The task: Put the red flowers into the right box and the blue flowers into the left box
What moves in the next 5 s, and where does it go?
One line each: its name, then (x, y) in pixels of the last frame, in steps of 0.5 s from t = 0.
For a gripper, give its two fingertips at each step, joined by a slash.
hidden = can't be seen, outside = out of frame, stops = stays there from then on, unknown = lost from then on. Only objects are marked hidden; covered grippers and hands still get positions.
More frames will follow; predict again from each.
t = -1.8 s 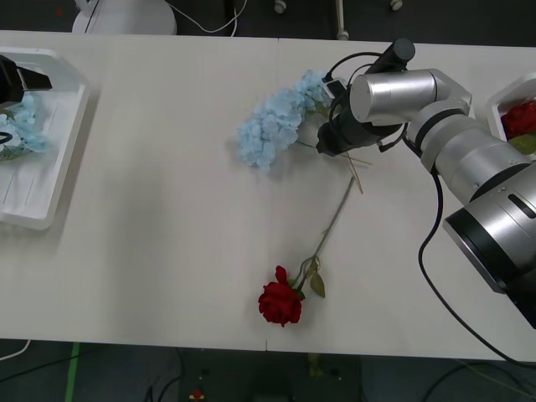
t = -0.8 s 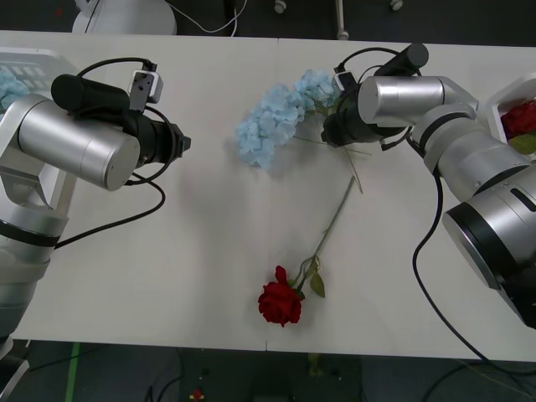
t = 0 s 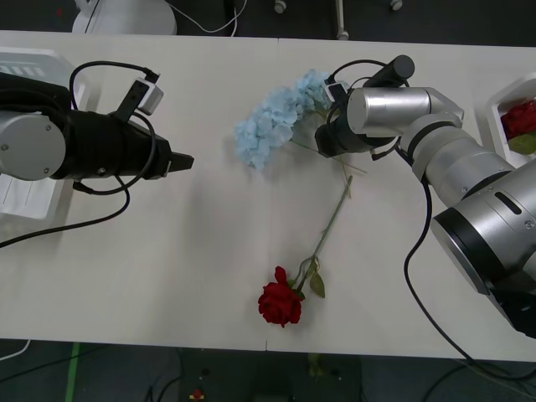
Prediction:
blue hydrangea flower: (322, 117) (343, 103) (372, 74) (310, 52) (248, 43) (202, 56) (197, 61) (196, 61) (183, 53) (106, 40) hidden
robot's left gripper: (189, 160)/(153, 141) (184, 180)/(157, 152) (184, 178)/(156, 151) (190, 168)/(162, 150) (218, 181)/(191, 159) (249, 182)/(222, 172) (257, 159)/(233, 153) (244, 153)/(244, 153) (241, 150)/(241, 150) (169, 121)/(169, 121) (75, 132)/(75, 132)
robot's right gripper: (330, 142)/(330, 142) (362, 128)/(362, 128) (383, 105)/(384, 104) (326, 85)/(326, 85) (242, 90)/(243, 90) (204, 100)/(205, 100) (202, 104)/(202, 104) (202, 104)/(202, 104) (196, 104)/(209, 101) (209, 107)/(231, 99) (317, 163)/(326, 132)

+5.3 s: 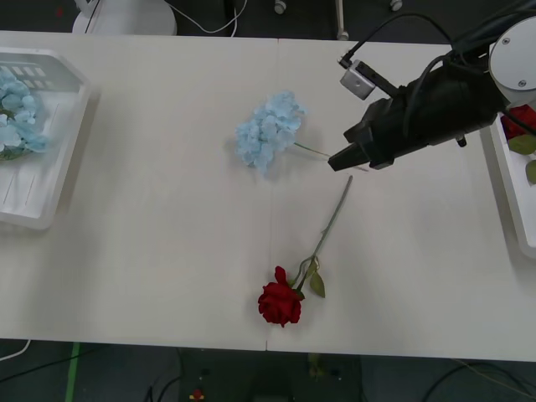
robot's left gripper: outside outside outside outside outside (78, 107)/(43, 119) (137, 156)/(109, 135) (145, 184)/(129, 143) (176, 187)/(157, 147) (192, 180)/(172, 141) (193, 181)/(172, 142)
robot's right gripper: (332, 162)/(344, 138) (336, 116)/(358, 154) (372, 137)/(361, 175) (373, 175)/(354, 208) (349, 210)/(327, 242) (336, 223)/(310, 253) (337, 236)/(308, 263) (337, 239)/(308, 263) (339, 247)/(310, 271) (338, 259)/(309, 282) (340, 240)/(312, 262)

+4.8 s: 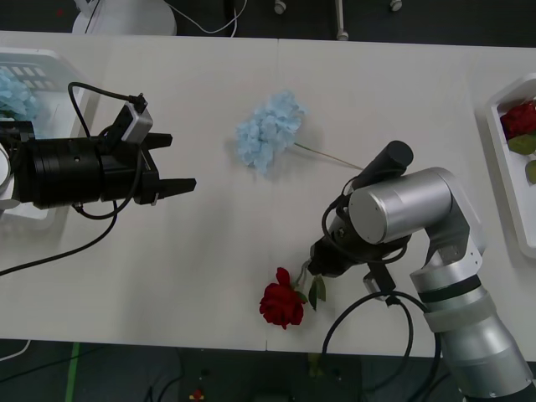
red rose: (301, 271) (301, 271) (301, 271) (301, 271) (300, 273) (299, 274) (300, 273) (301, 272) (309, 275) (332, 275) (367, 250)
robot's right gripper: (340, 245)/(312, 268) (341, 228)/(313, 251) (330, 237)/(302, 261) (332, 244)/(304, 267) (332, 244)/(305, 268) (331, 249)/(303, 272) (331, 231)/(302, 253) (332, 227)/(304, 249) (323, 230)/(310, 240) (316, 234)/(316, 234) (331, 230)/(331, 230)

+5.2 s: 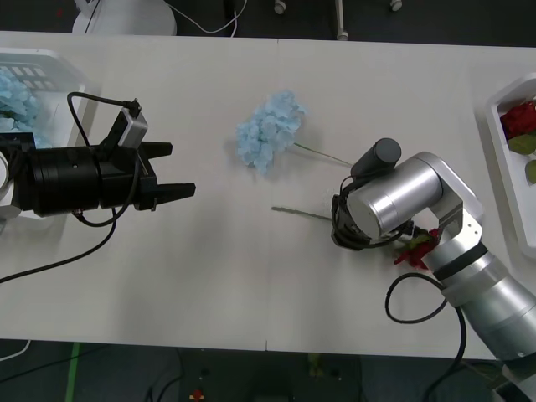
red rose: (384, 234) (384, 168) hidden hidden hidden hidden hidden hidden hidden hidden hidden
robot's right gripper: (341, 221)/(341, 222) (353, 177)/(353, 177) (464, 109)/(465, 109) outside outside outside (518, 113)/outside (412, 159)/(434, 122) (342, 167)/(363, 134) (308, 170)/(331, 139) (298, 175)/(321, 145)

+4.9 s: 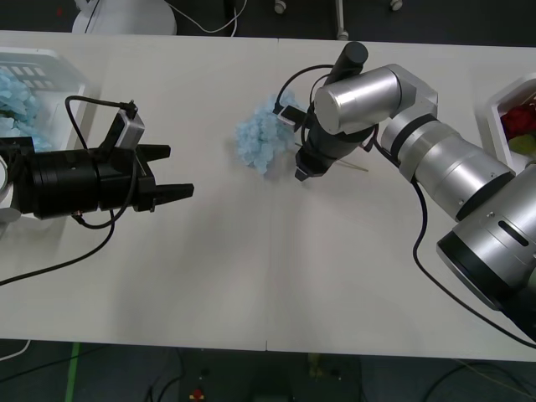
blue hydrangea flower: (285, 134) (285, 134) (281, 141) (282, 146) (242, 81) (203, 18) (157, 12) (129, 21) (124, 23) (120, 22) (105, 18)
robot's left gripper: (191, 187)/(171, 153) (191, 187)/(171, 153) (191, 188)/(171, 154) (191, 187)/(171, 153) (192, 185)/(173, 152) (180, 189)/(166, 168) (188, 173)/(174, 163) (212, 146)/(192, 142) (204, 119)/(194, 119) (197, 117)/(197, 117) (167, 102)/(167, 102)
robot's right gripper: (300, 174)/(323, 144) (297, 177)/(320, 148) (306, 169)/(311, 162) (310, 169)/(311, 169) (284, 122)/(285, 122) (223, 66)/(224, 65) (168, 68)/(168, 68) (149, 80)/(149, 80) (150, 83)/(150, 83) (149, 82)/(150, 82) (142, 77)/(171, 70)

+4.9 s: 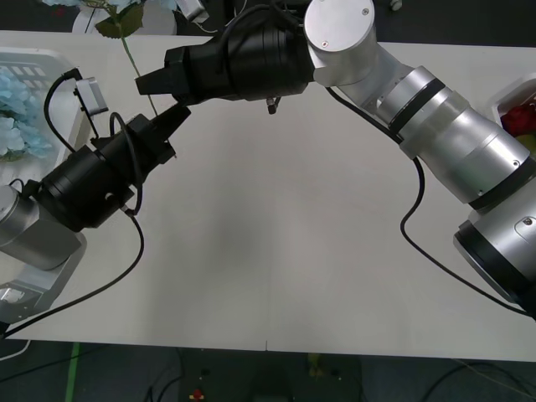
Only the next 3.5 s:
robot's left gripper: (183, 106)/(183, 106) (86, 107)/(86, 107) outside outside outside outside (97, 119)/(72, 114) (204, 151)/(181, 127)
robot's right gripper: (138, 81)/(164, 75) (240, 76)/(259, 59) (362, 113)/(360, 76) (389, 127)/(385, 89) (388, 128)/(384, 90) (389, 134)/(383, 85) stops

